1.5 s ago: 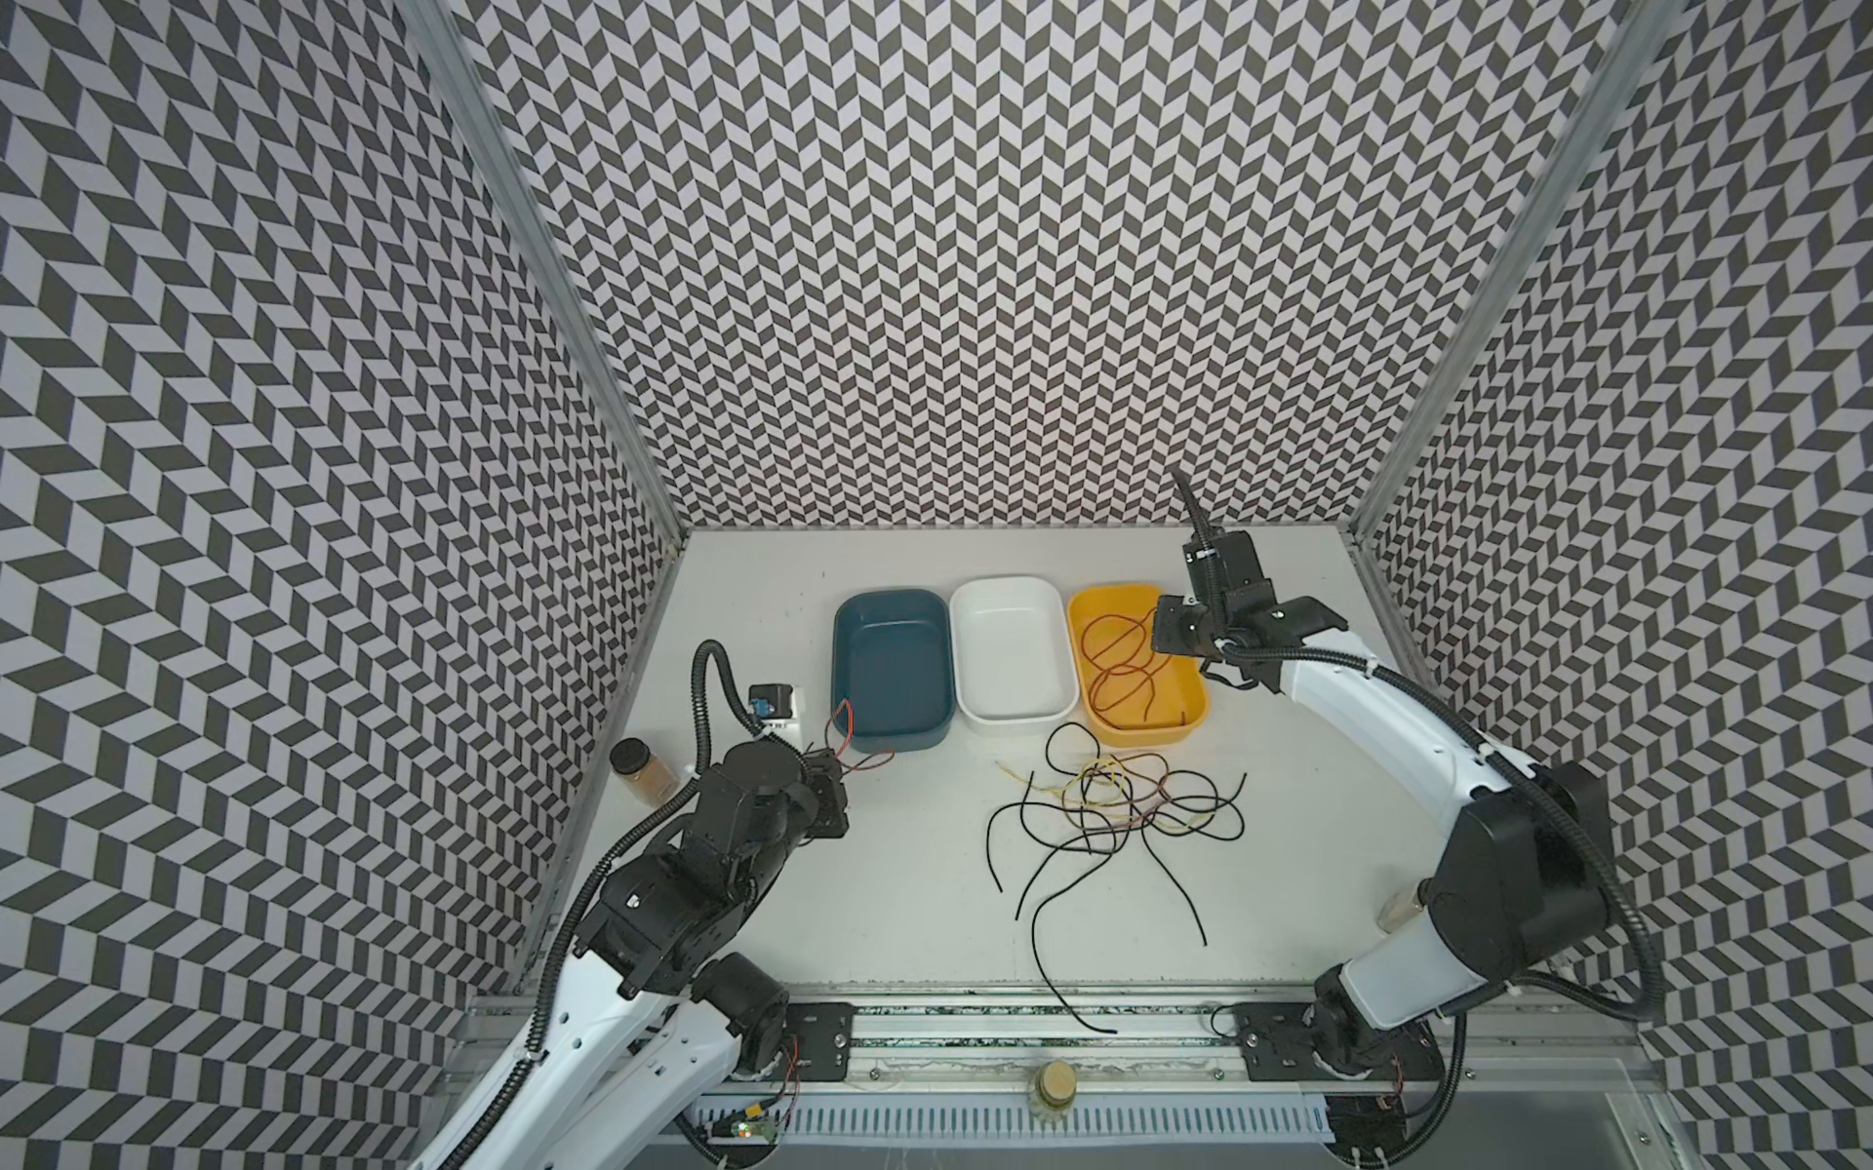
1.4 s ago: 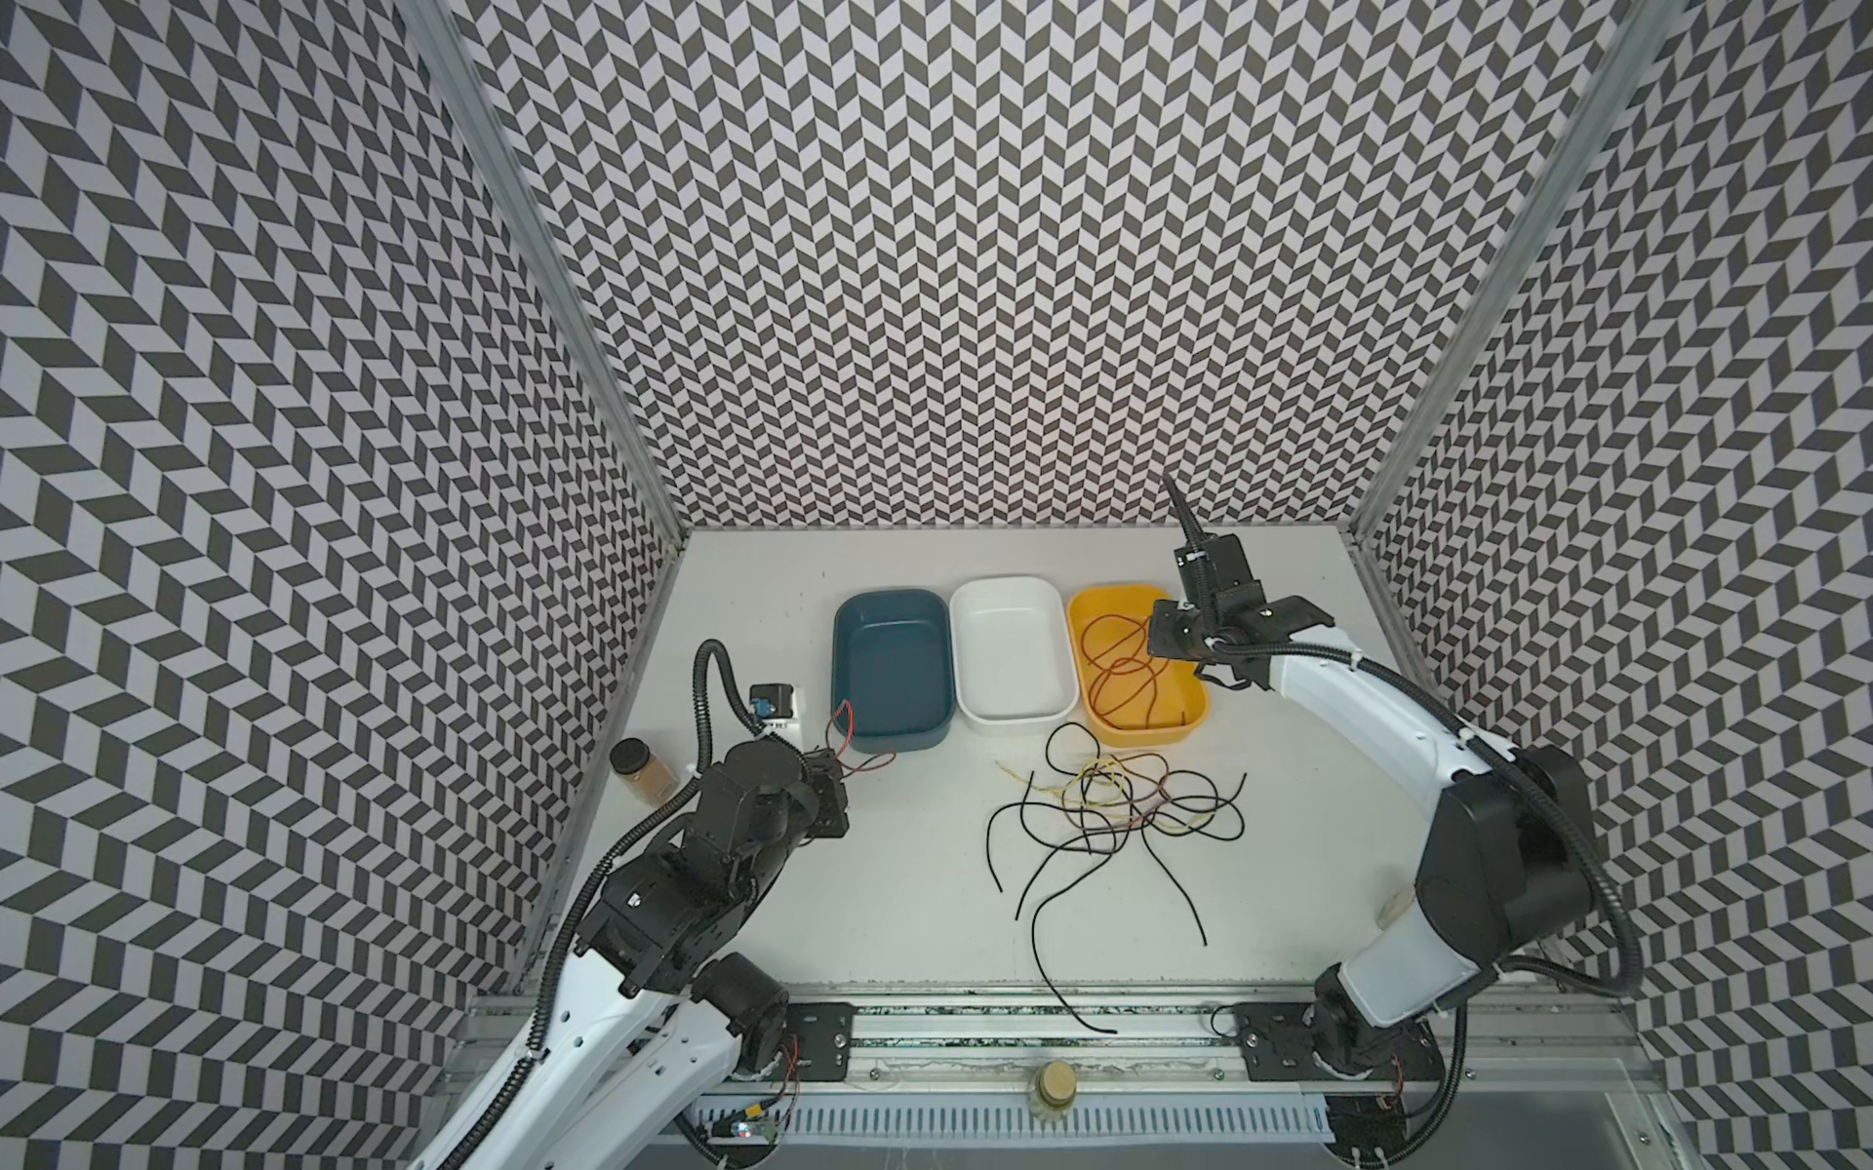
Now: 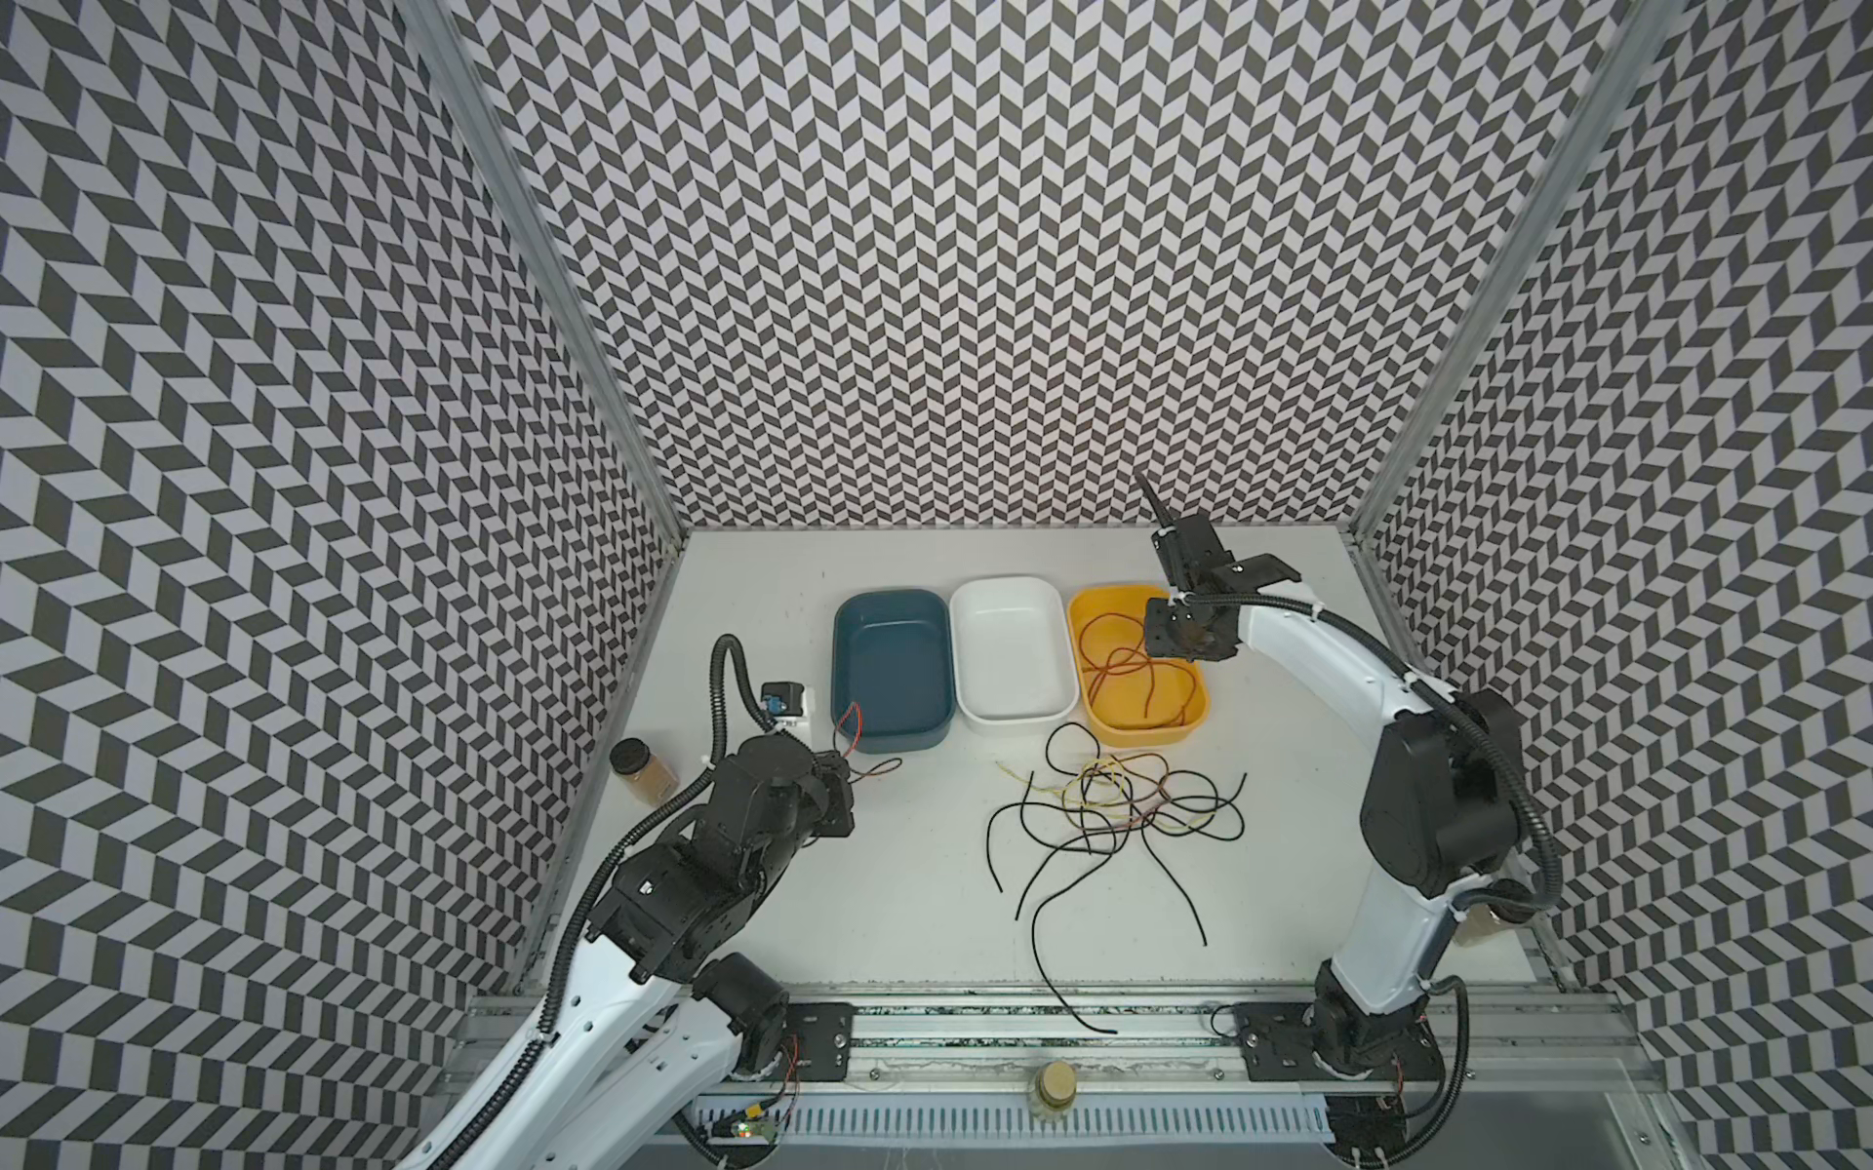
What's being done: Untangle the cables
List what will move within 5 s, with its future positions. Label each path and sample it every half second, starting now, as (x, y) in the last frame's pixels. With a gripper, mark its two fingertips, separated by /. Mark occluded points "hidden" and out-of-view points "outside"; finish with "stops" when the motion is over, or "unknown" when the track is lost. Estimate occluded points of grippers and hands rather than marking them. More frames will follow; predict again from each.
red cable: (860, 749) (875, 749) (942, 725) (1093, 669) (1165, 652) (1155, 663) (1154, 665) (1159, 661) (1135, 664) stops
robot's left gripper: (837, 757)/(839, 757) (841, 758)/(843, 758) (909, 718)/(911, 718) (1057, 648)/(1059, 649) (1144, 622)/(1146, 623) (1137, 625)/(1139, 626) (1142, 621)/(1144, 621) (1145, 609)/(1147, 609) (1102, 640)/(1104, 640) (1097, 634)/(1123, 630) (1101, 607)/(1143, 599)
robot's right gripper: (1159, 635)/(1192, 638) (1190, 617)/(1240, 624) (1266, 716)/(1340, 721) (1319, 780)/(1401, 778) (1331, 810)/(1409, 806) (1331, 817)/(1407, 814) stops

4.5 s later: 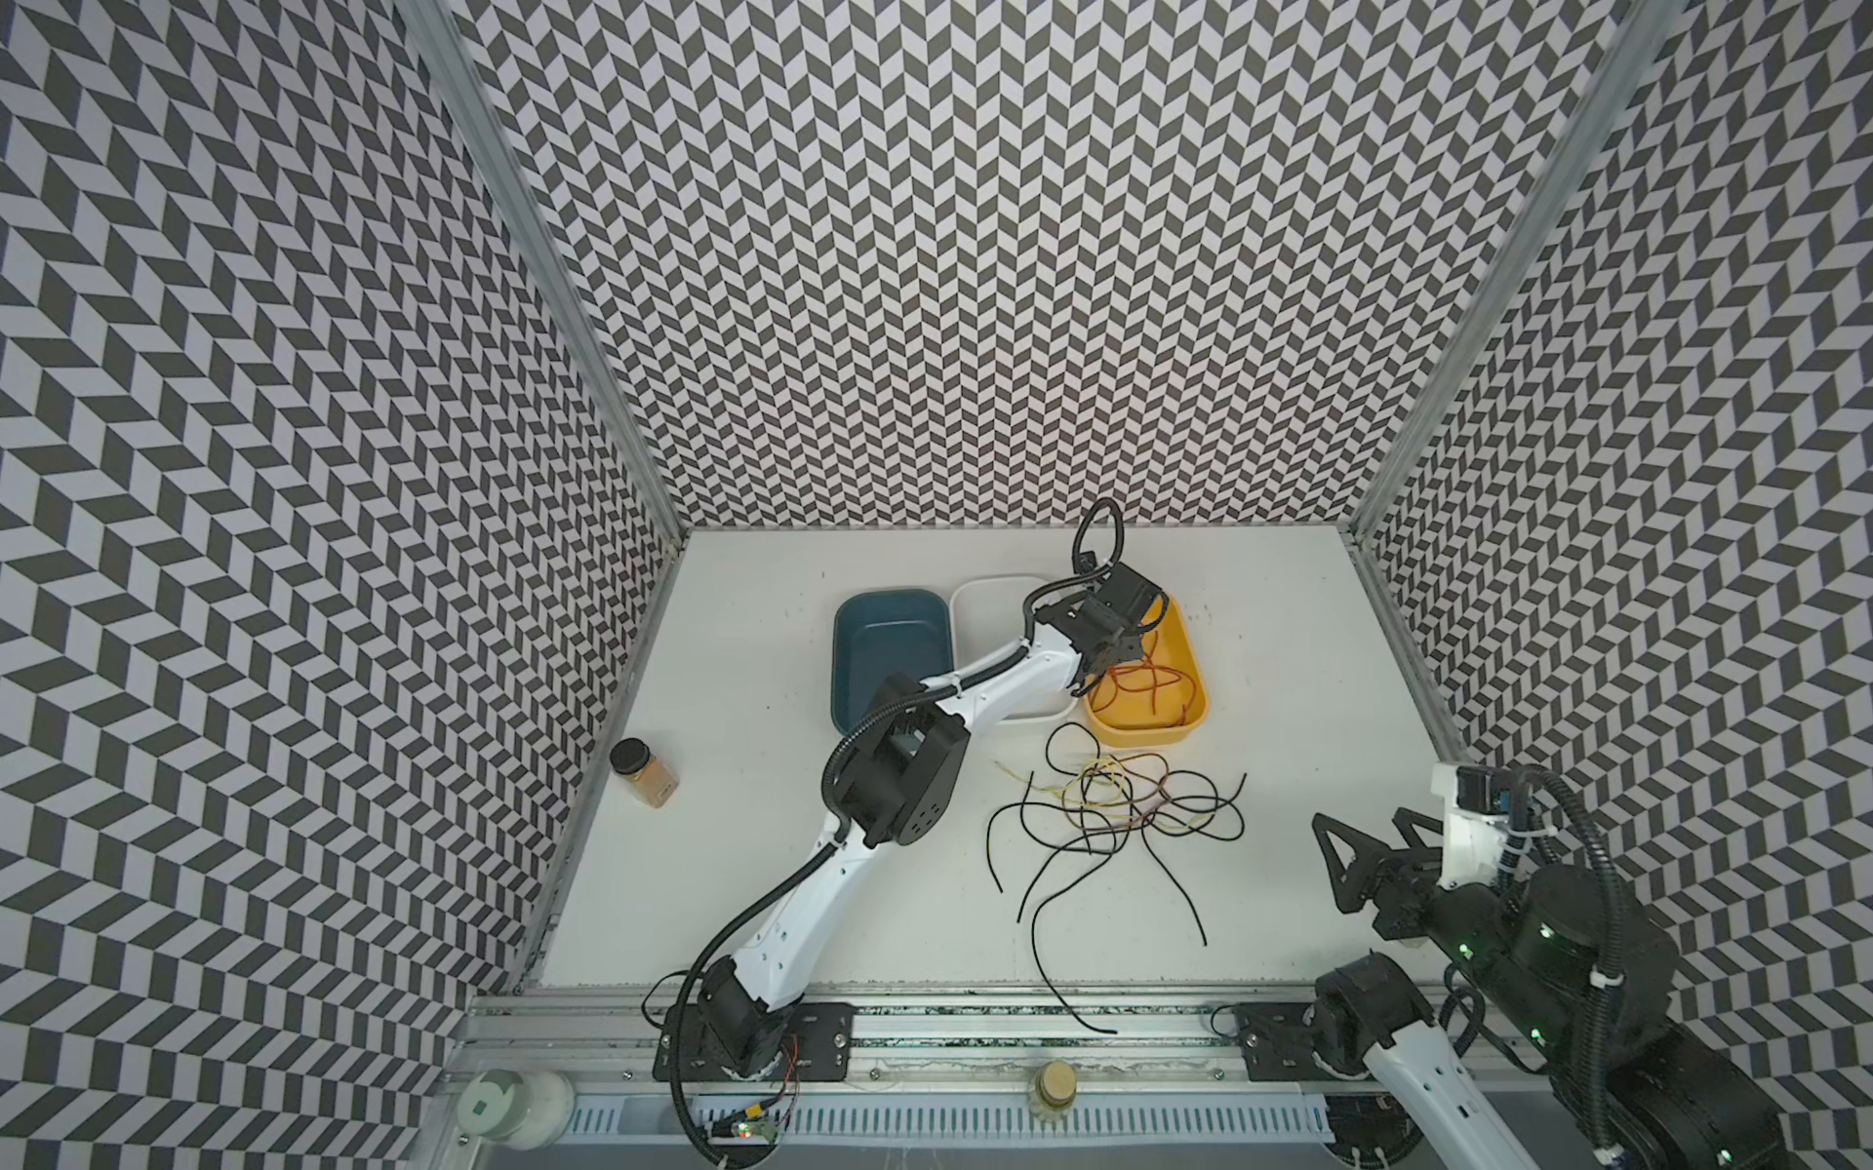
robot's left gripper: (1097, 634)/(1123, 630) (1101, 607)/(1143, 599) (1122, 600)/(1155, 596) (1135, 640)/(1142, 639) (1105, 667)/(1151, 667) (1095, 678)/(1144, 681) (1096, 677)/(1145, 683) (1097, 673)/(1146, 680) (1097, 672)/(1145, 682) (1106, 663)/(1154, 681) (1107, 649)/(1155, 672)
robot's right gripper: (1319, 815)/(1394, 812) (1319, 816)/(1393, 812) (1313, 815)/(1387, 810) (1243, 736)/(1307, 741) (1201, 666)/(1260, 679) (1173, 654)/(1212, 673) (1155, 637)/(1180, 660) (1149, 630)/(1164, 645) (1149, 633)/(1154, 640) (1150, 625)/(1154, 629) (1164, 623)/(1169, 628)

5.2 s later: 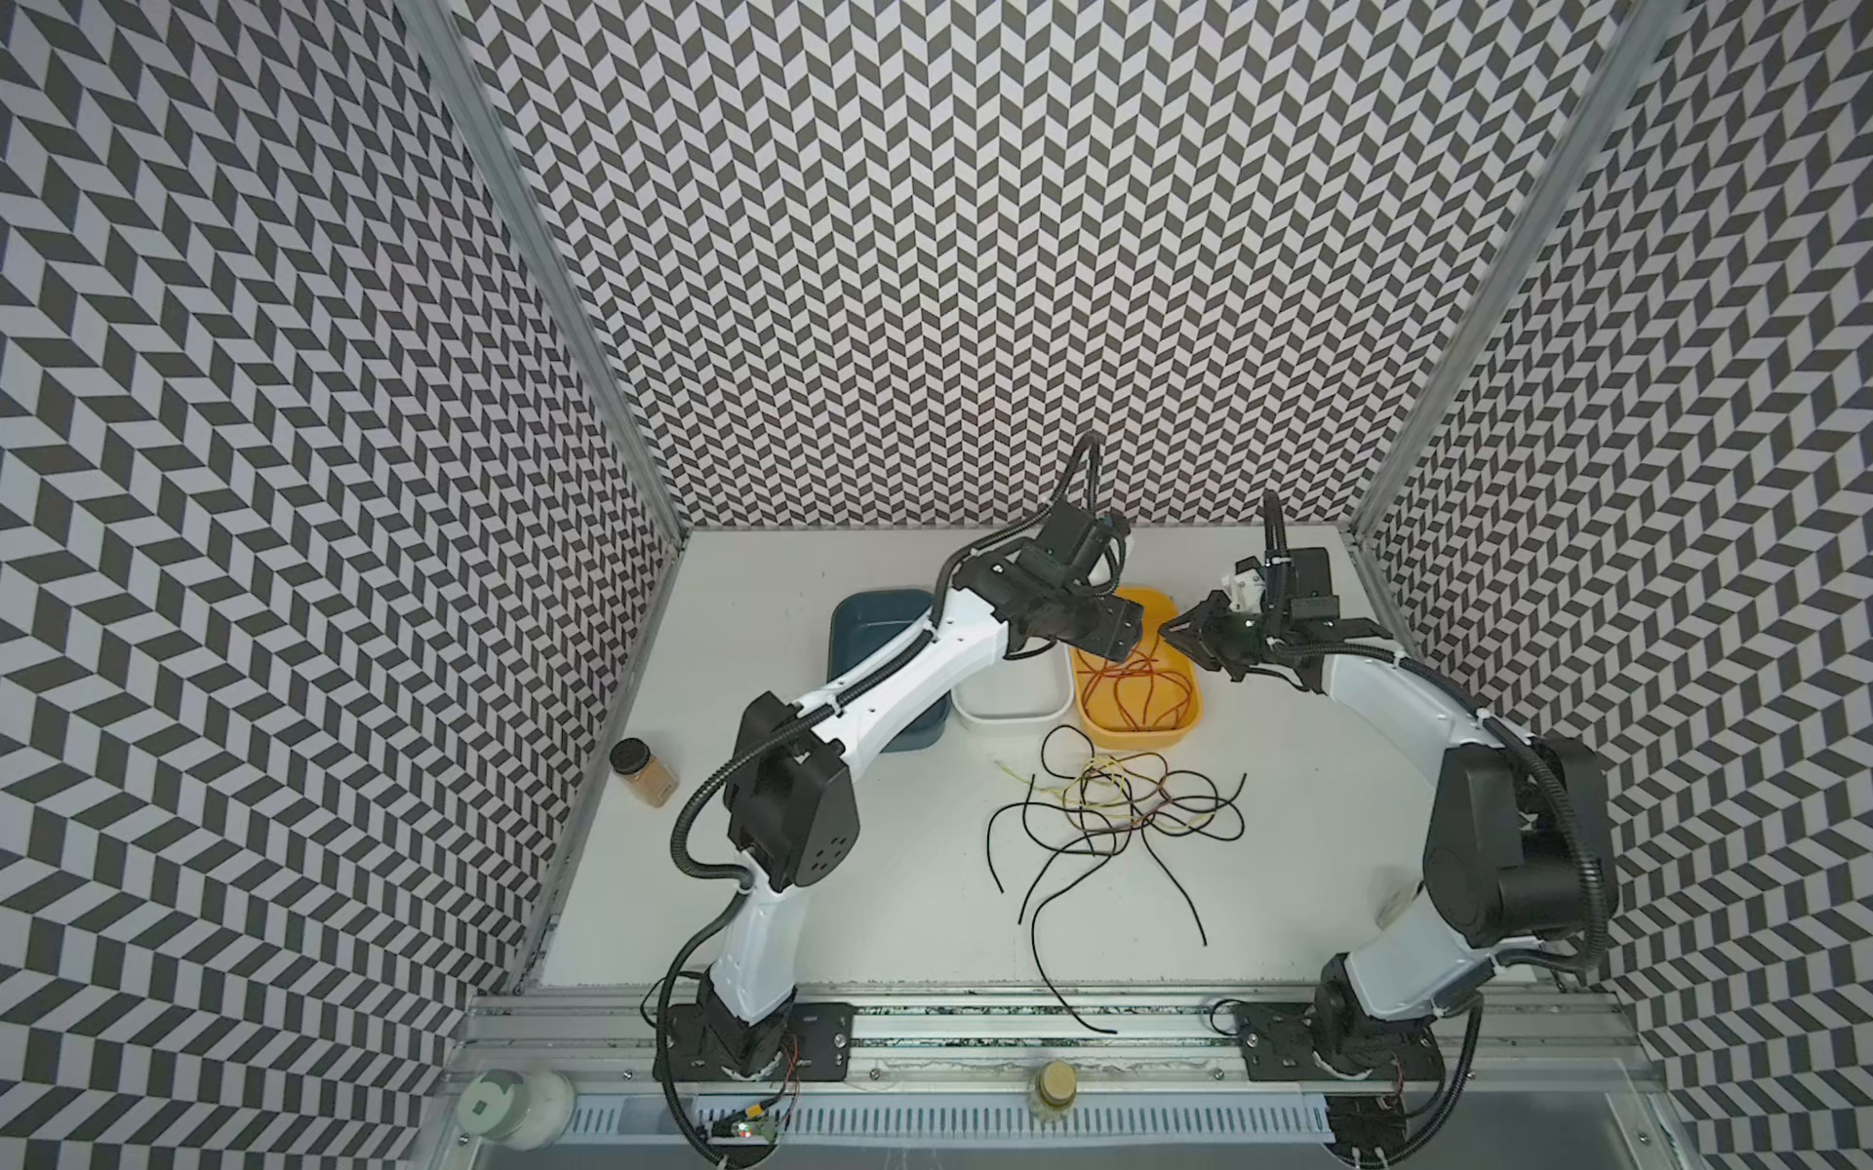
red cable: (1141, 793) (1141, 793) (1141, 793) (1141, 793) (1141, 793) (1141, 790) (1137, 787) (1139, 768) (1143, 745) (1150, 691) (1153, 647)
robot's left gripper: (1090, 613)/(1140, 632) (949, 611)/(1013, 624) (824, 735)/(893, 746) (814, 732)/(883, 741) (818, 734)/(885, 744) stops
robot's right gripper: (1165, 625)/(1170, 632) (1170, 681)/(1196, 695) (1156, 765)/(1187, 774) (1150, 764)/(1172, 770) (1152, 744)/(1153, 744) (1150, 735)/(1164, 737) (1138, 740)/(1161, 743) (1143, 746)/(1146, 746) (1177, 695)/(1177, 695) (1195, 613)/(1195, 613) (1204, 561)/(1204, 561)

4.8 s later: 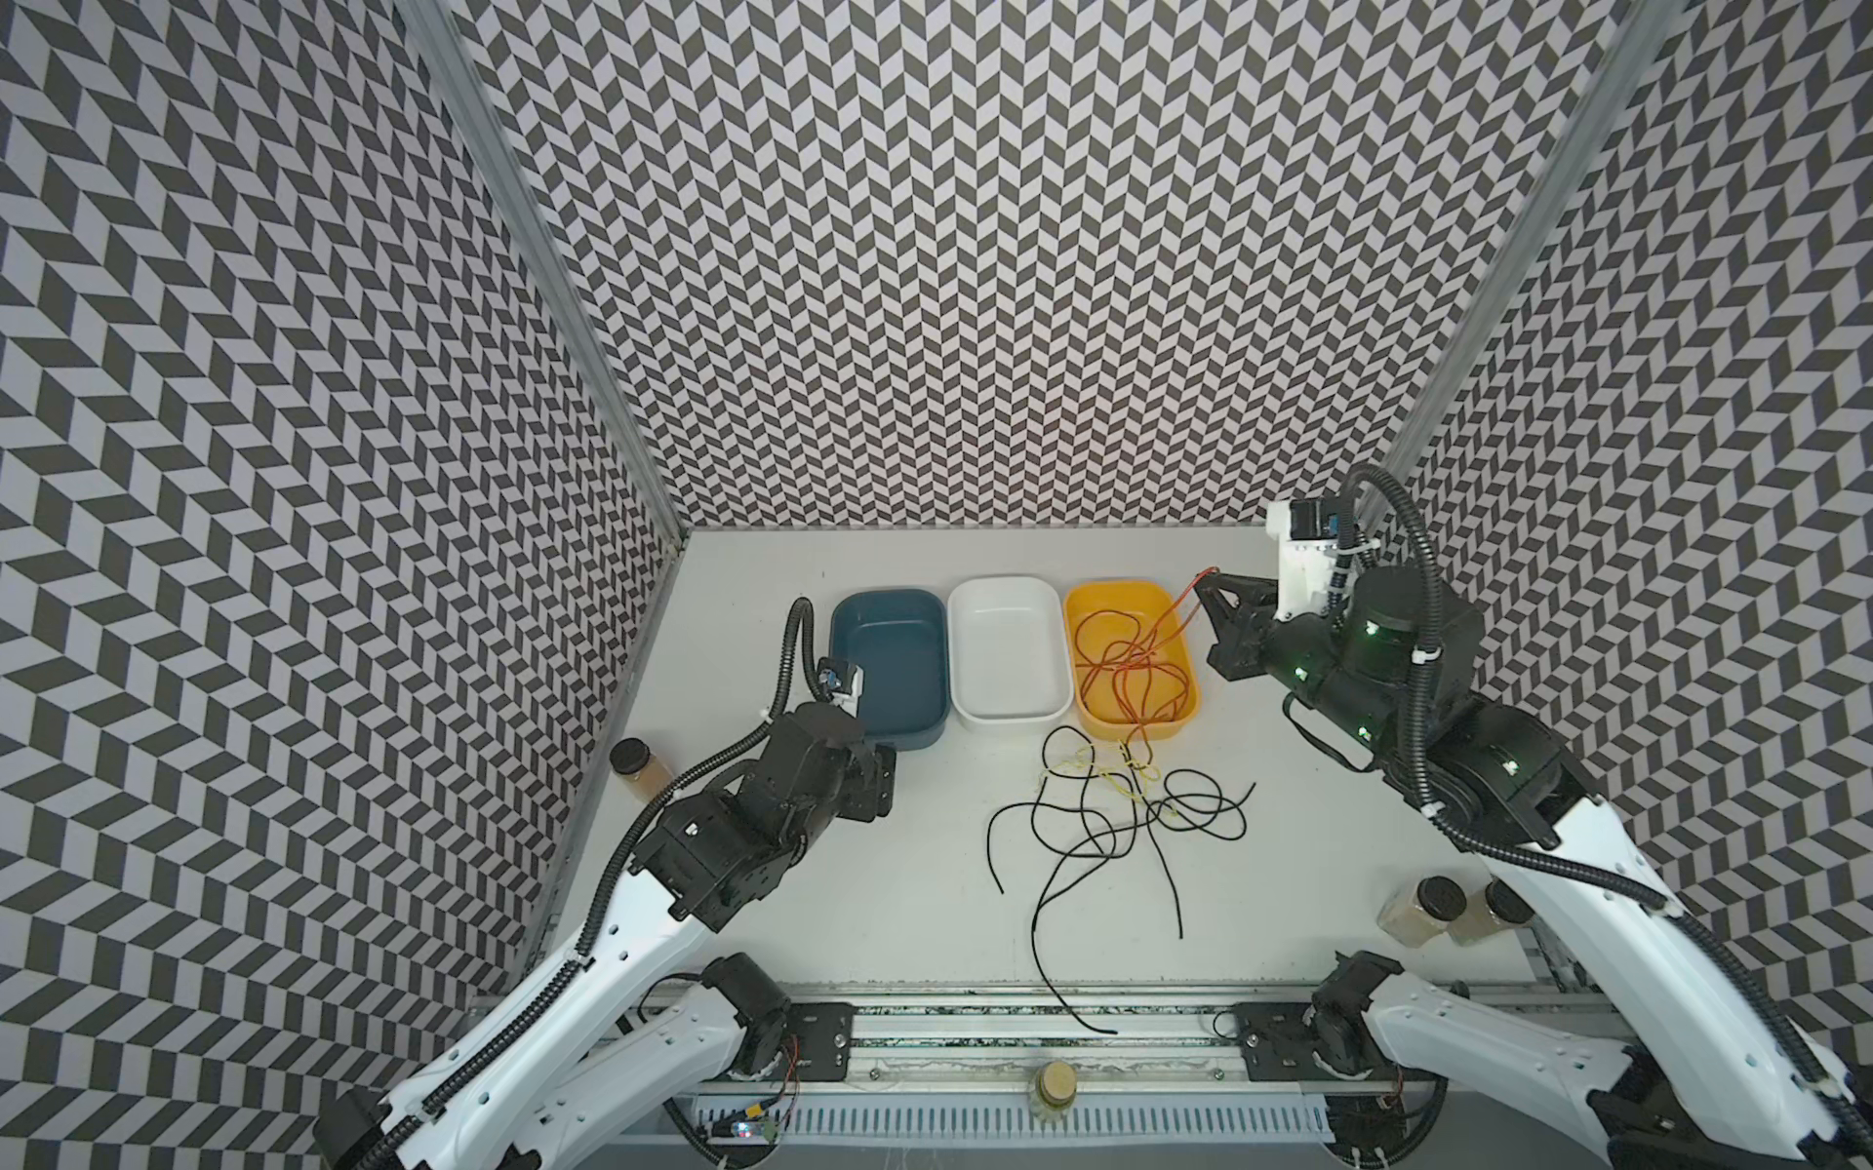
red cable: (1153, 661) (1153, 626) (1143, 608) (1130, 603) (1125, 630) (1121, 654) stops
yellow cable: (1100, 766) (1086, 799) (1080, 796) (1080, 796) (1080, 796) (1080, 796) (1080, 796) (1080, 796) (1079, 796) (1071, 797) (1061, 801)
robot's right gripper: (1205, 578)/(1205, 578) (1202, 531)/(1202, 531) (1187, 506)/(1187, 506) (1185, 503)/(1185, 503) (1174, 576)/(1174, 576) (1177, 612)/(1177, 612) (1172, 622)/(1185, 624) (1172, 608)/(1205, 613) (1119, 764)/(1155, 759) (1078, 830)/(1113, 821) (1076, 836)/(1102, 829)

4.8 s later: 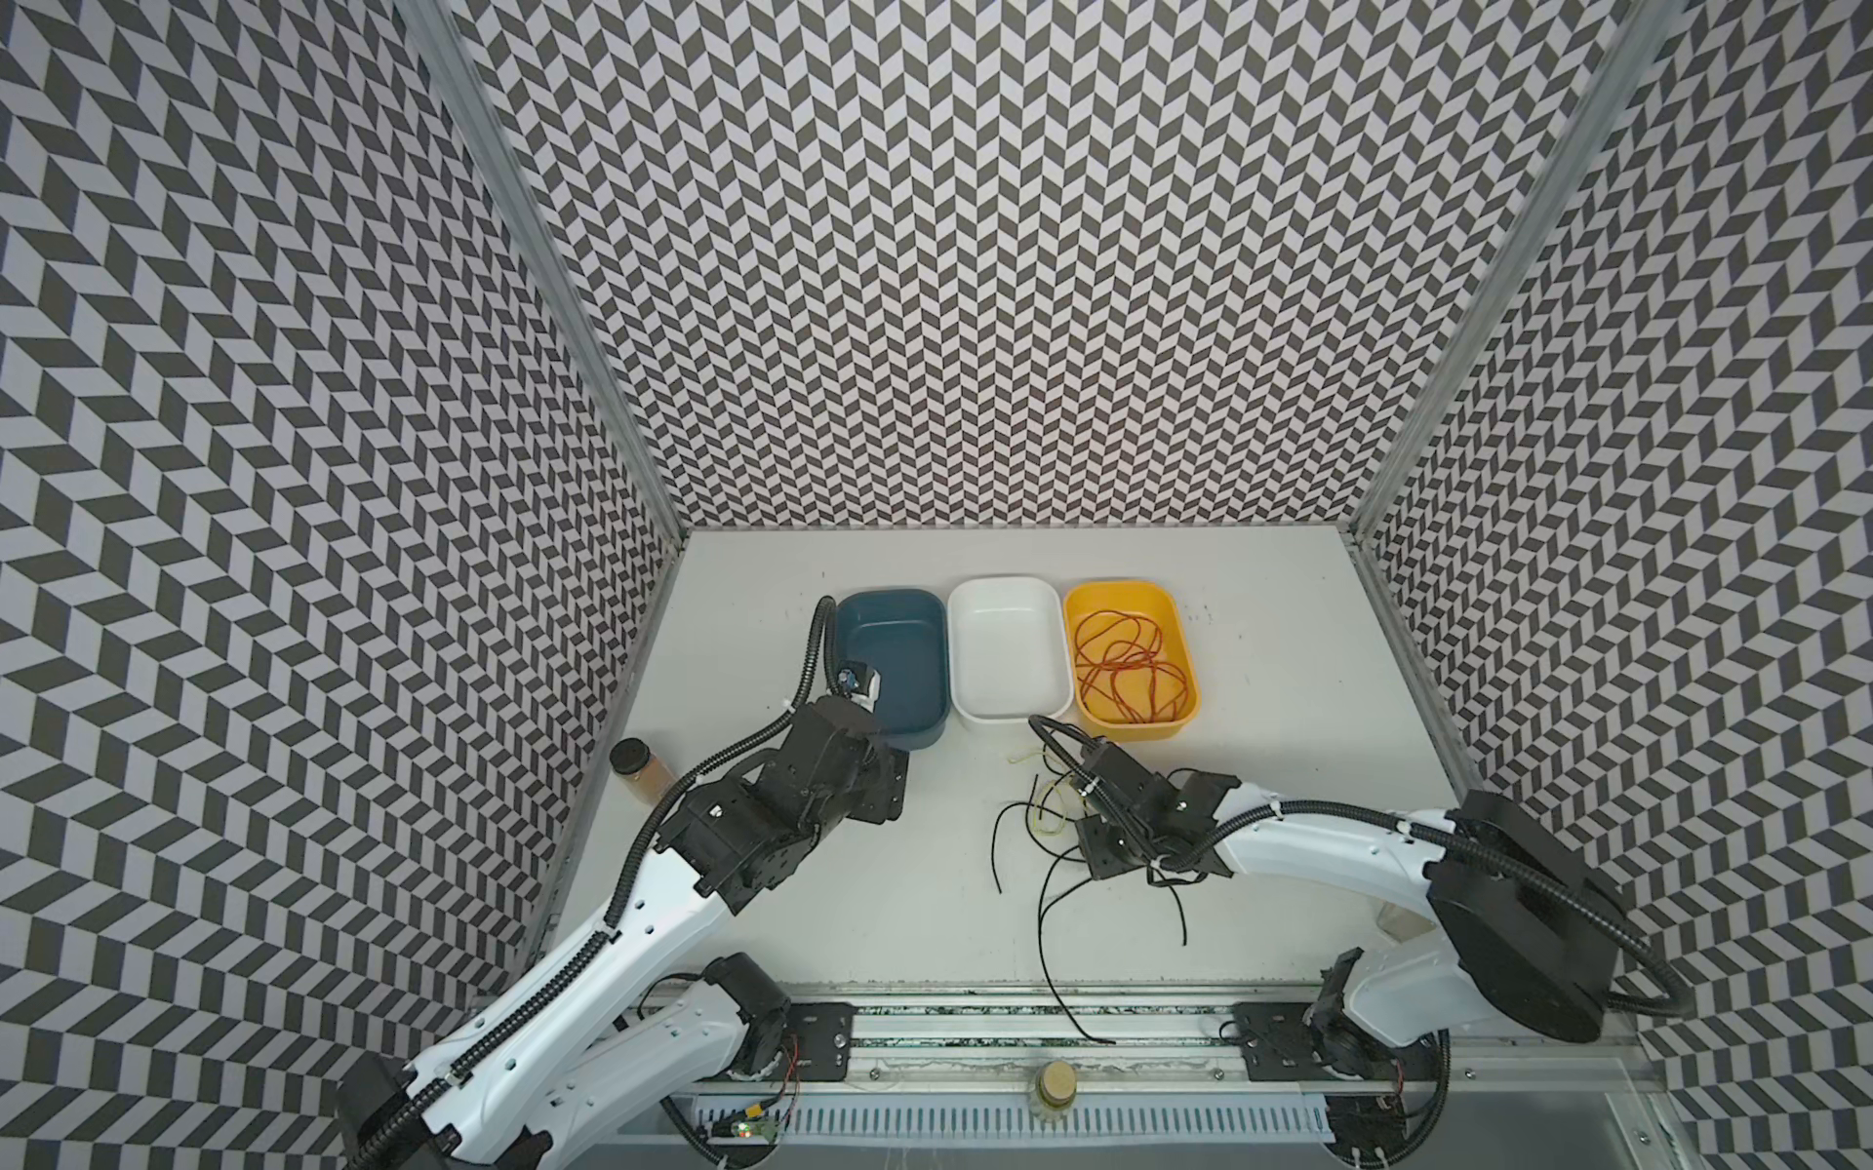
short black cable: (1045, 828) (1030, 842) (1027, 845) (1027, 845) (1027, 845) (1023, 840) (1000, 825) (966, 771) (978, 734) (1003, 726) (1018, 726)
long black cable: (1124, 834) (1124, 839) (1124, 839) (1124, 839) (1124, 839) (1119, 839) (1100, 838) (1066, 820) stops
yellow cable: (1062, 801) (1060, 801) (1059, 801) (1059, 801) (1059, 801) (1057, 801) (1041, 794) (991, 780) (966, 816) stops
robot's left gripper: (841, 746)/(904, 759) (842, 746)/(904, 759) (842, 746)/(905, 760) (852, 750)/(914, 766) (849, 749)/(911, 764) (849, 748)/(911, 764) (848, 748)/(910, 764) (846, 746)/(908, 762) (837, 741)/(901, 756) (832, 740)/(898, 756) (880, 746)/(936, 783)
robot's right gripper: (1079, 844)/(1113, 834) (1070, 832)/(1078, 830) (1029, 812)/(1029, 812) (1064, 808)/(1098, 798) (1078, 849)/(1111, 839) (1068, 835)/(1080, 832) (1054, 833)/(1054, 833) (993, 742)/(993, 741) (1016, 717)/(1017, 717) (1056, 698)/(1056, 698) (1058, 726)/(1058, 726)

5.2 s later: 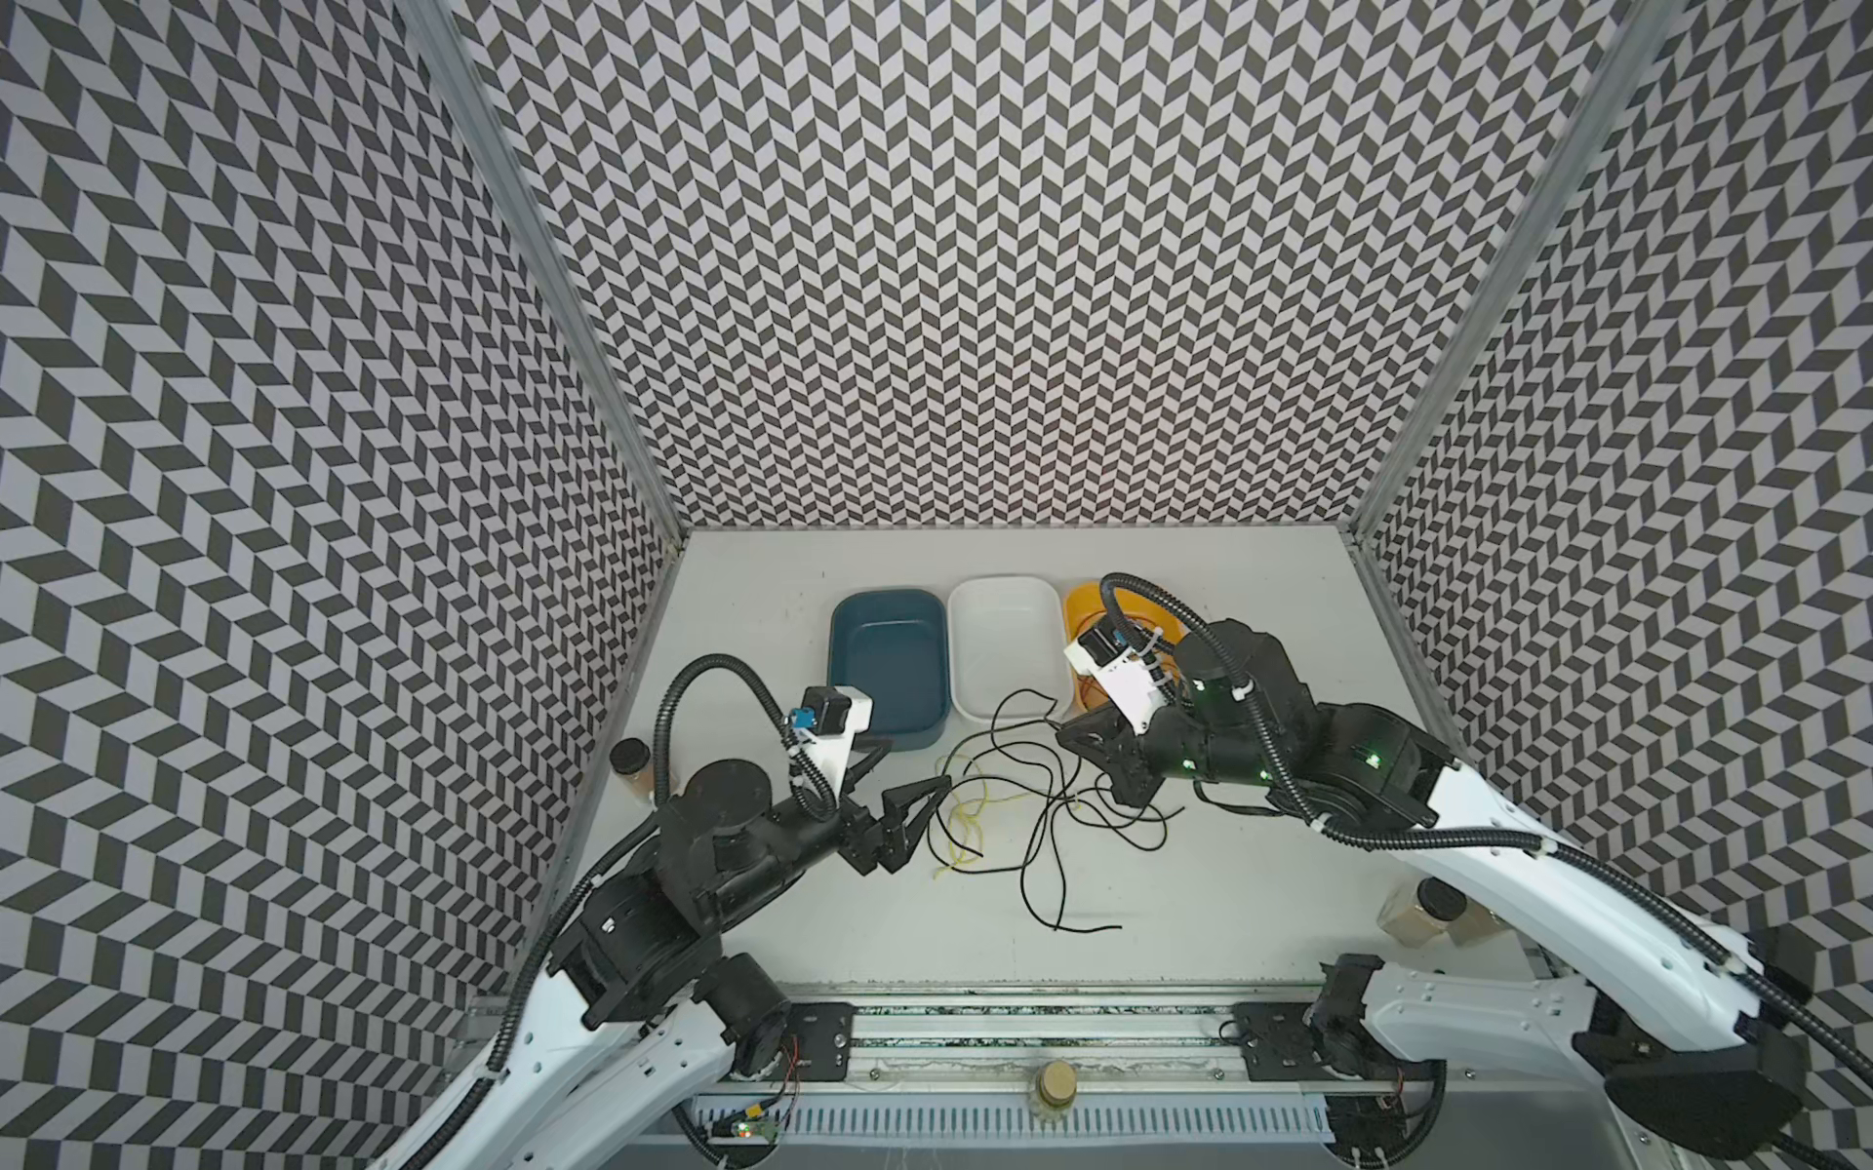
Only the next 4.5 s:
short black cable: (1021, 728) (1021, 740) (1021, 741) (1021, 743) (1008, 678) (995, 629) (994, 641) (1010, 665) stops
robot's left gripper: (897, 744)/(952, 783) (958, 750)/(991, 780) (986, 774)/(987, 776) (988, 726)/(990, 727) (983, 649)/(985, 650) (950, 569)/(952, 569) (973, 596)/(975, 597) (1004, 616)/(1006, 616) (1008, 630)/(1009, 630) (1002, 638)/(1013, 639)
robot's right gripper: (1058, 732)/(1059, 732) (1056, 760)/(1056, 759) (1052, 762)/(1052, 762) (1050, 745)/(1056, 738) (1072, 756)/(1099, 736) (1136, 760)/(1172, 739) (1177, 794)/(1211, 768) (1194, 816)/(1226, 788) stops

